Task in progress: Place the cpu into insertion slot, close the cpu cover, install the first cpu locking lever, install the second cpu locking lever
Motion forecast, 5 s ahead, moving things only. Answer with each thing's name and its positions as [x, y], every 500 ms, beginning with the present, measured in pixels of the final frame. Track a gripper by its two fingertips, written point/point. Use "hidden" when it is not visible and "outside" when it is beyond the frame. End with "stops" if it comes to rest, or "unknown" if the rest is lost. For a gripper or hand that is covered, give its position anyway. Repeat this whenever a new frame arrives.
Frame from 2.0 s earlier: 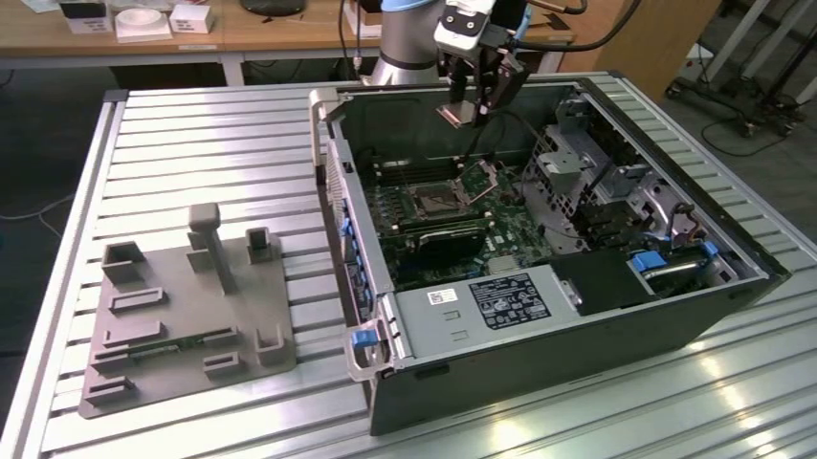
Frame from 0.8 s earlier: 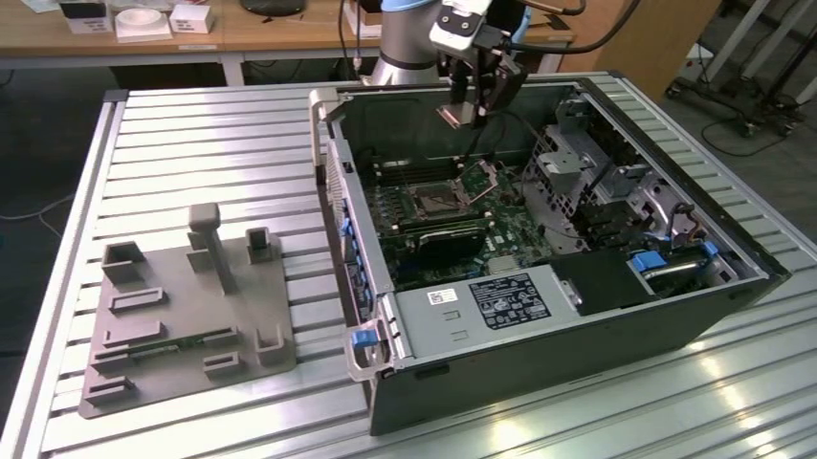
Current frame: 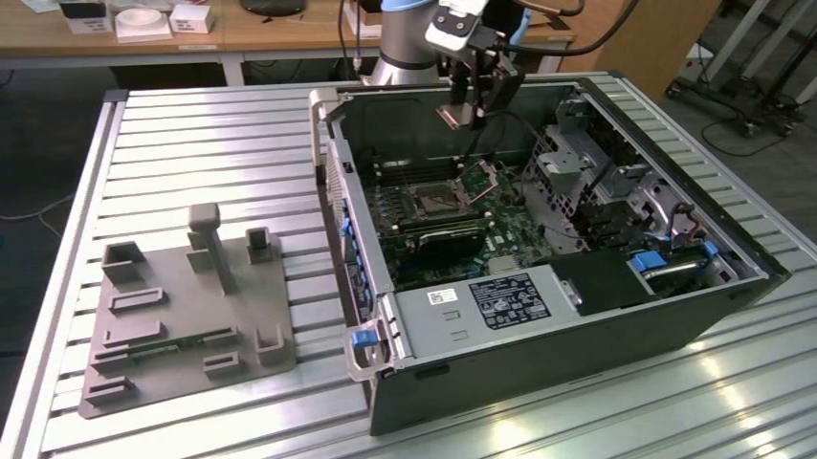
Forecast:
CPU with grip block: [457, 115] [457, 115] [457, 115] [457, 115] [455, 119] [453, 124] [449, 129] [448, 133] [446, 137] [444, 142] [442, 146]
gripper: [477, 135]/[460, 115] [477, 136]/[460, 115] [477, 136]/[460, 115] [477, 136]/[460, 115] [474, 140]/[459, 120] [471, 144]/[456, 123] [467, 148]/[454, 127] [463, 151]/[450, 131] [461, 156]/[448, 135] [459, 161]/[448, 140] [458, 165]/[447, 145]

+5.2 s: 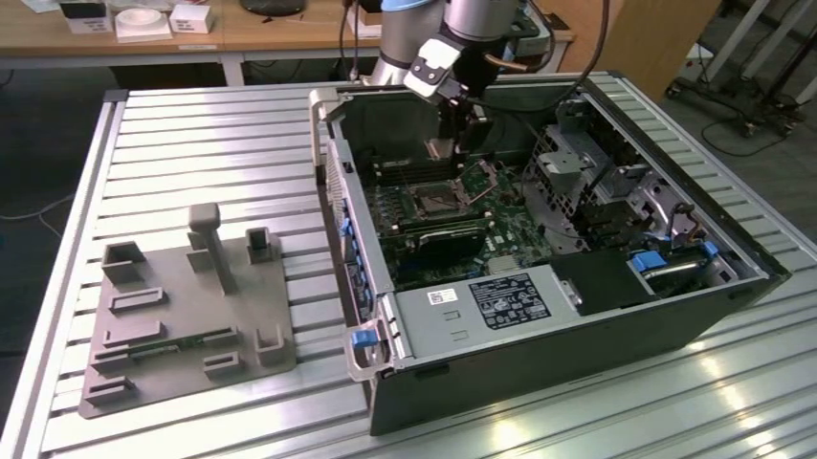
CPU with grip block: [442, 148] [442, 149] [442, 149] [442, 150] [441, 154] [440, 158] [440, 163] [439, 168] [438, 173] [438, 178] [437, 183]
gripper: [457, 167]/[447, 146] [457, 168]/[447, 148] [457, 168]/[447, 148] [457, 169]/[447, 148] [456, 172]/[446, 151] [455, 176]/[445, 156] [454, 181]/[444, 160] [453, 185]/[443, 164] [451, 189]/[442, 169] [451, 193]/[441, 173] [450, 197]/[440, 177]

